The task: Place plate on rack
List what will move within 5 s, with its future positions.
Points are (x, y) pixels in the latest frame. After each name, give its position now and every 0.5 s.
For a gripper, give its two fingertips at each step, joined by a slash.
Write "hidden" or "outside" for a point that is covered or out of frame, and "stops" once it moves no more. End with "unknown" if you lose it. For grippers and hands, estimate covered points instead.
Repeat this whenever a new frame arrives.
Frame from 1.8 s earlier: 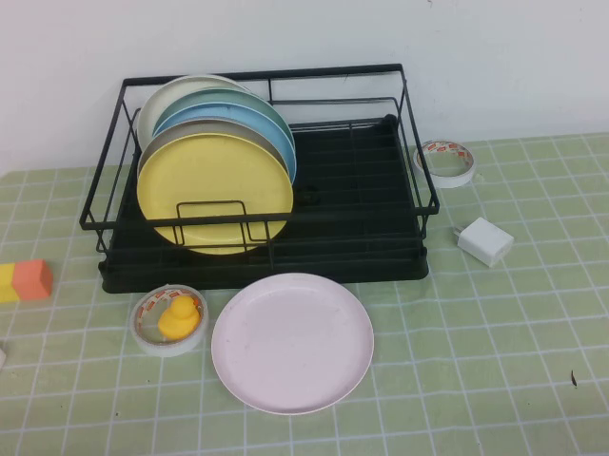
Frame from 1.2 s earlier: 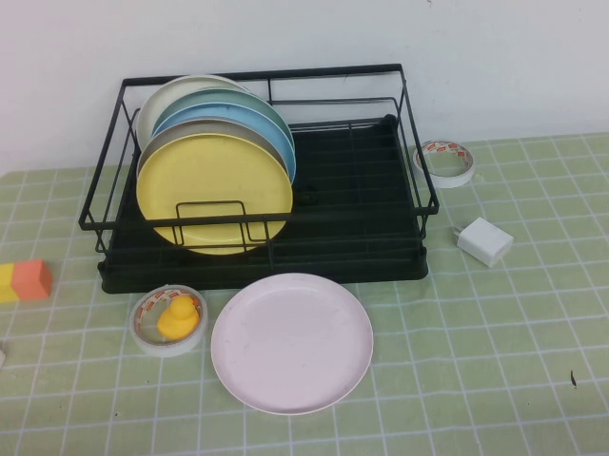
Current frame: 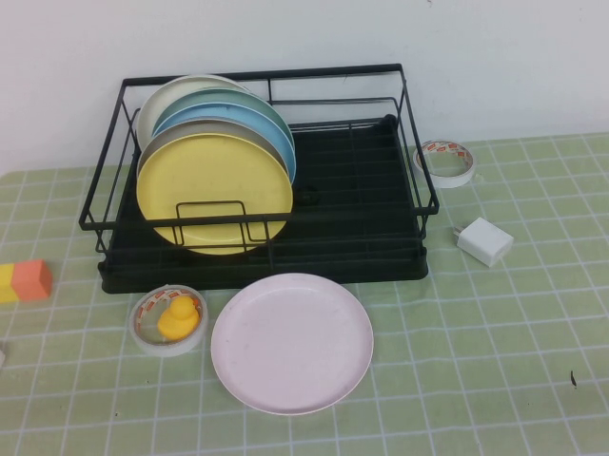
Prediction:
pink plate: (292, 344) (292, 344) (292, 344) (292, 344) (292, 344) (292, 344) (292, 344) (282, 346) (242, 341) (208, 345) (190, 352)
robot's left gripper: outside outside outside outside (0, 379)/(0, 379) (7, 379)/(7, 379) (12, 378)/(12, 378) (13, 381)/(13, 381) (50, 376)/(57, 371) (117, 368)/(150, 334) (125, 345)/(136, 343)
robot's right gripper: outside outside outside outside (556, 355)/(556, 355) (408, 306)/(408, 306) (355, 341)/(375, 343) (349, 342)/(357, 344) (311, 345)/(311, 345) (282, 332)/(282, 332) (272, 337)/(272, 337)

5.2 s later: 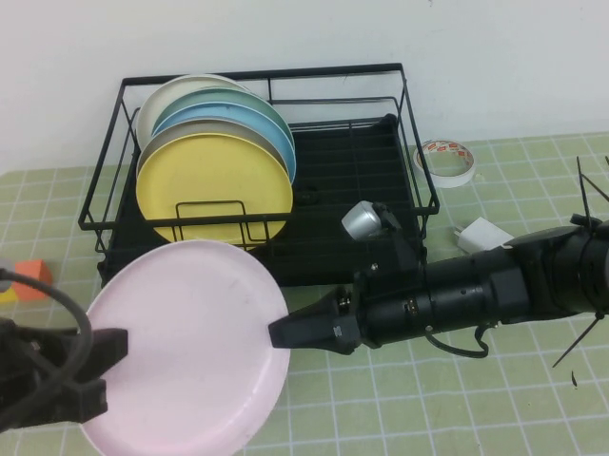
pink plate: (184, 352) (197, 298) (185, 192) (191, 176) (204, 194) (213, 214) stops
robot's left gripper: (124, 336)/(134, 338) (135, 268)/(144, 277) (118, 141)/(125, 153) (157, 143)/(161, 153) (174, 163)/(177, 173) (184, 135)/(201, 170) (90, 49)/(93, 52) outside outside outside outside
robot's right gripper: (269, 339)/(271, 338) (309, 287)/(318, 287) (405, 337)/(405, 337) (413, 354)/(413, 354) (413, 355)/(414, 354) (413, 354)/(414, 354) (541, 391)/(541, 391) outside outside outside outside

